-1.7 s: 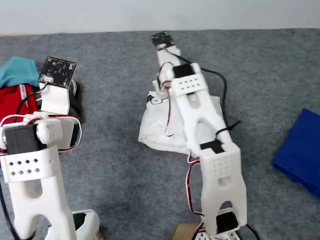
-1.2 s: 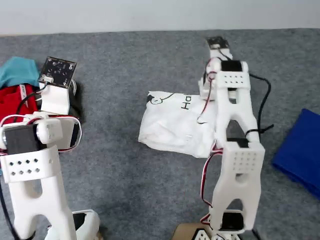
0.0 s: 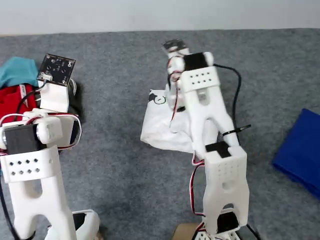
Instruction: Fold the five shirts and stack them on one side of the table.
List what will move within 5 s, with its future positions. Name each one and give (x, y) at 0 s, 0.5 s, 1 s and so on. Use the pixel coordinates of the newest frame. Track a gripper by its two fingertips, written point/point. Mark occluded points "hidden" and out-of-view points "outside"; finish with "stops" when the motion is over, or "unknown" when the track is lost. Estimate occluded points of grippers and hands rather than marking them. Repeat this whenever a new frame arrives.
left gripper: (70, 110)/(66, 109) (33, 122)/(29, 123) (7, 133)/(3, 135) (5, 135)/(1, 137) (5, 134)/(1, 136) (5, 134)/(1, 136) (5, 134)/(1, 136) (5, 134)/(1, 136) (6, 134)/(1, 136) (10, 133)/(6, 135) (19, 128)/(15, 130)
right gripper: (176, 103)/(181, 101) (167, 113)/(171, 112) (157, 125)/(162, 123) (152, 127)/(157, 125) (151, 125)/(157, 123) (150, 129)/(156, 127) (149, 135)/(154, 133) (148, 140)/(153, 139) (158, 122)/(163, 120) (181, 113)/(186, 111) (190, 116)/(202, 116)

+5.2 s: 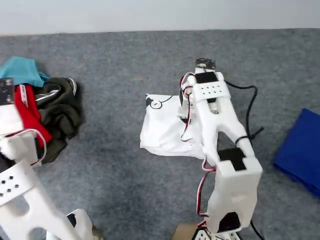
white printed shirt: (181, 125) (182, 124) (194, 121) (206, 117) (216, 114) (216, 112) (215, 111) (215, 111) (215, 111) (225, 111) (240, 110)
left gripper: (23, 125)/(18, 127) (32, 121)/(27, 122) stops
right gripper: (189, 119)/(207, 120) (186, 121)/(210, 122) (203, 114)/(219, 114) (219, 108)/(229, 105) (231, 102)/(237, 98) (225, 98)/(237, 98) (220, 96)/(236, 99) (217, 100)/(232, 106) (213, 104)/(229, 114) (224, 103)/(237, 112) (245, 100)/(253, 106)

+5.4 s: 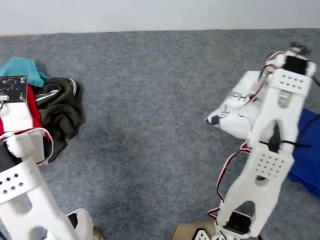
white printed shirt: (253, 110) (283, 127) (302, 140) (307, 146) (313, 148) (315, 149) (314, 149) (313, 149) stops
left gripper: (33, 122)/(27, 124) (33, 122)/(27, 124) (33, 122)/(27, 124) (33, 122)/(27, 124) (33, 122)/(27, 124) (33, 122)/(27, 124) (41, 122)/(36, 122) (49, 121)/(44, 121) (53, 121)/(48, 121) stops
right gripper: (261, 97)/(266, 100) (292, 116)/(297, 120) (313, 130)/(317, 135) (318, 137)/(319, 141) (319, 143)/(319, 148) (319, 145)/(319, 150) (319, 143)/(319, 148) (319, 140)/(319, 147) (316, 130)/(319, 140) (301, 115)/(314, 125) (305, 111)/(317, 123)

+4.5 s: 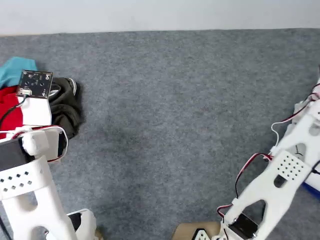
red shirt: (16, 121) (16, 121) (16, 121) (16, 121) (16, 121) (15, 121) (14, 121) (13, 121) (19, 106) (47, 107) (78, 122)
left gripper: (53, 121)/(48, 121) (54, 122)/(49, 122) (55, 123)/(50, 123) (51, 120)/(45, 120) (45, 116)/(36, 116) (39, 113)/(30, 112) (34, 111)/(26, 109) (30, 109)/(22, 106) (24, 65)/(19, 64) (98, 50)/(92, 48) (144, 67)/(138, 61)
right gripper: (301, 115)/(314, 125) (305, 111)/(317, 123) (309, 108)/(319, 120) (304, 116)/(314, 129) (292, 133)/(305, 145) (285, 142)/(299, 154) (282, 147)/(295, 158) (278, 151)/(291, 162) stops

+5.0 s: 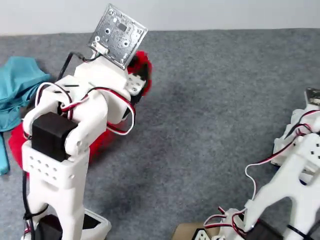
red shirt: (78, 122) (86, 137) (87, 140) (87, 140) (87, 140) (87, 140) (87, 141) (87, 142) (87, 142) (87, 142) (83, 139)
left gripper: (144, 67)/(138, 61) (117, 71)/(103, 66) (103, 84)/(89, 80) (94, 100)/(80, 95) (89, 111)/(75, 106) (97, 115)/(82, 109) (108, 113)/(92, 107) (107, 116)/(92, 110) (103, 120)/(89, 115) (94, 118)/(89, 116) (69, 109)/(64, 108)
right gripper: (278, 151)/(291, 162) (261, 139)/(278, 144) (248, 136)/(265, 137) (235, 136)/(252, 132) (227, 136)/(244, 129) (227, 136)/(244, 129) (227, 136)/(244, 129) (227, 136)/(244, 129) (227, 136)/(244, 129) (227, 136)/(244, 129) (211, 134)/(228, 126)

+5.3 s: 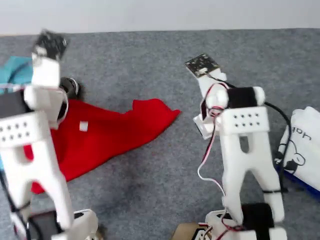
red shirt: (81, 137) (78, 143) (78, 143) (78, 143) (78, 144) (78, 144) (78, 144) (78, 143) (82, 137) (96, 131) (98, 136)
left gripper: (54, 104)/(49, 103) (44, 157)/(39, 155) (44, 159)/(39, 157) (45, 159)/(40, 157) (45, 159)/(40, 157) (44, 159)/(39, 157) (44, 159)/(40, 157) (46, 160)/(41, 158) (45, 155)/(35, 153) (52, 145)/(29, 143) (54, 143)/(30, 142)
right gripper: (202, 133)/(218, 124) (177, 113)/(191, 104) (146, 109)/(159, 101) (139, 120)/(151, 111) (139, 120)/(151, 111) (141, 120)/(149, 114) (141, 122)/(147, 117) (140, 123)/(145, 119) (149, 104)/(154, 100) (164, 97)/(171, 92) (170, 107)/(184, 98)

